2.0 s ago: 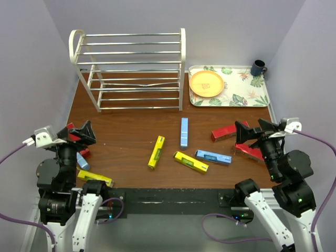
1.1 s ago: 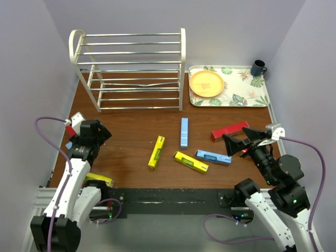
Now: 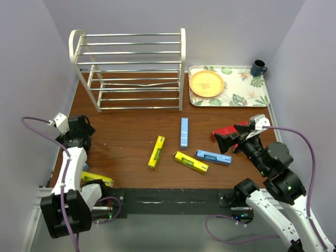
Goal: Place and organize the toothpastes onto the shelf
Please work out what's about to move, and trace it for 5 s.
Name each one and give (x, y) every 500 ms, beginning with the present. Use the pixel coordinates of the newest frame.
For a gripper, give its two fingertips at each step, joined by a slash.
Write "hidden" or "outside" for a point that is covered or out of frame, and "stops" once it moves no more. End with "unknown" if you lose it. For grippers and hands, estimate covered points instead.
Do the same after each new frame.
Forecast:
red toothpaste box: hidden hidden (80, 139) (81, 138) (87, 137) (103, 133) (115, 118) (121, 97) (113, 88) (114, 91) (114, 94)
robot's left gripper: (72, 146)/(85, 132) (73, 151)/(85, 138) (82, 147)/(92, 138) (85, 148)/(94, 140) (87, 148)/(93, 143) (104, 145)/(110, 142) (114, 129)/(121, 128) (116, 110)/(123, 110) (109, 102)/(116, 102) (111, 104)/(117, 105) (109, 104)/(119, 104)

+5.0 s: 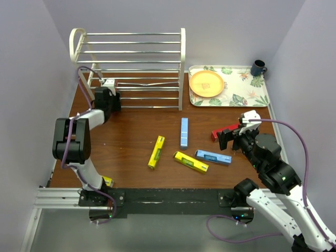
red toothpaste box: (114, 94) (113, 94) (112, 94) (109, 94) stops
robot's left gripper: (109, 104)/(119, 104) (107, 106)/(117, 105) (109, 107)/(116, 106) (104, 105)/(111, 104) (102, 104)/(111, 104) (96, 102)/(113, 102) (106, 111)/(124, 115) (133, 123)/(148, 134) (137, 124)/(151, 136) (139, 126)/(152, 139) (140, 127)/(153, 140)
robot's right gripper: (217, 132)/(238, 125) (219, 132)/(239, 125) (219, 132)/(240, 125) (219, 132)/(240, 125) (220, 133)/(240, 126) (221, 130)/(242, 125) (219, 127)/(240, 127) (236, 123)/(253, 132) (235, 121)/(247, 132) (237, 120)/(248, 132) (235, 125)/(243, 134)

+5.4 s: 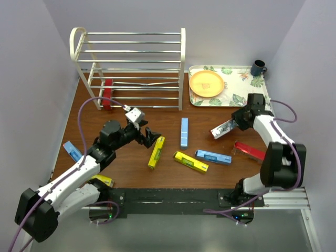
red toothpaste box: (227, 127) (207, 122) (203, 118) (202, 118) (199, 120) (182, 123) (157, 121) (145, 111) (133, 100) (125, 93) (125, 93)
robot's left gripper: (148, 122)/(160, 134) (175, 118)/(186, 128) (189, 119)/(201, 127) (185, 122)/(198, 127) (190, 124)/(196, 127) (169, 130)/(176, 133) (135, 132)/(142, 133) (119, 116)/(127, 116) (119, 106)/(126, 105) (121, 102)/(127, 101) (121, 103)/(127, 102)
robot's right gripper: (233, 117)/(238, 125) (214, 111)/(217, 118) (209, 106)/(212, 113) (207, 107)/(210, 113) (206, 106)/(210, 113) (203, 105)/(212, 117) (209, 106)/(221, 116) (213, 108)/(227, 116) (214, 113)/(229, 119) (214, 116)/(229, 121) (214, 119)/(230, 124)

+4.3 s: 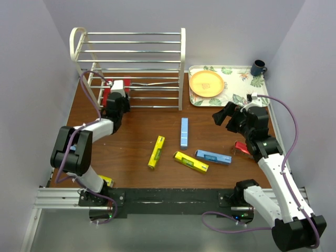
robot's left gripper: (120, 102)/(127, 102) (121, 102)/(128, 101) (121, 101)/(127, 100) (120, 96)/(130, 96) (114, 96)/(131, 94) (114, 118)/(128, 112) (114, 129)/(127, 122) (112, 123)/(124, 115) (110, 120)/(122, 111) (113, 128)/(124, 118) (118, 125)/(127, 114)
robot's right gripper: (214, 115)/(229, 120) (214, 118)/(229, 123) (215, 121)/(231, 125) stops

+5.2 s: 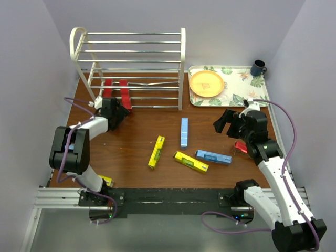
robot's left gripper: (117, 123)/(126, 112) (114, 120)/(123, 109) (112, 120)/(121, 109) (118, 122)/(128, 111) (122, 118)/(133, 108) (119, 118)/(130, 108) (118, 117)/(129, 107) (117, 110)/(133, 106) (129, 116)/(146, 125) (117, 113)/(137, 120) (118, 114)/(138, 120)
robot's right gripper: (214, 123)/(231, 127) (215, 123)/(231, 127) (214, 123)/(231, 127) (214, 122)/(230, 126) (214, 122)/(231, 126) (215, 122)/(231, 126) (215, 122)/(232, 126) (234, 125)/(254, 133) (241, 135)/(261, 143) (236, 136)/(257, 141) (259, 143)/(272, 159)

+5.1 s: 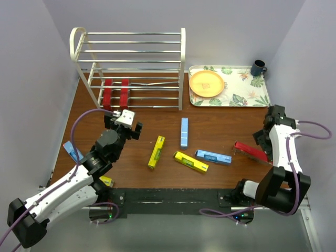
red toothpaste box: (253, 153) (253, 152) (252, 150) (248, 143) (231, 139) (223, 137) (219, 135) (212, 135) (206, 134) (199, 128) (173, 126)
robot's left gripper: (118, 114)/(138, 120) (119, 114)/(139, 121) (124, 114)/(143, 122) (150, 118)/(164, 132) (185, 124)/(194, 142) (202, 129)/(210, 148) (202, 132)/(211, 149) (200, 130)/(209, 145) (200, 134)/(205, 140) (189, 134)/(195, 140) (164, 133)/(170, 137)
robot's right gripper: (259, 145)/(270, 161) (254, 148)/(256, 163) (254, 151)/(255, 158) (248, 138)/(251, 145) (229, 134)/(234, 141) (221, 132)/(225, 139) (216, 131)/(221, 137) (210, 131)/(215, 137) (205, 129)/(210, 135) (201, 120)/(213, 133) (208, 112)/(224, 122)

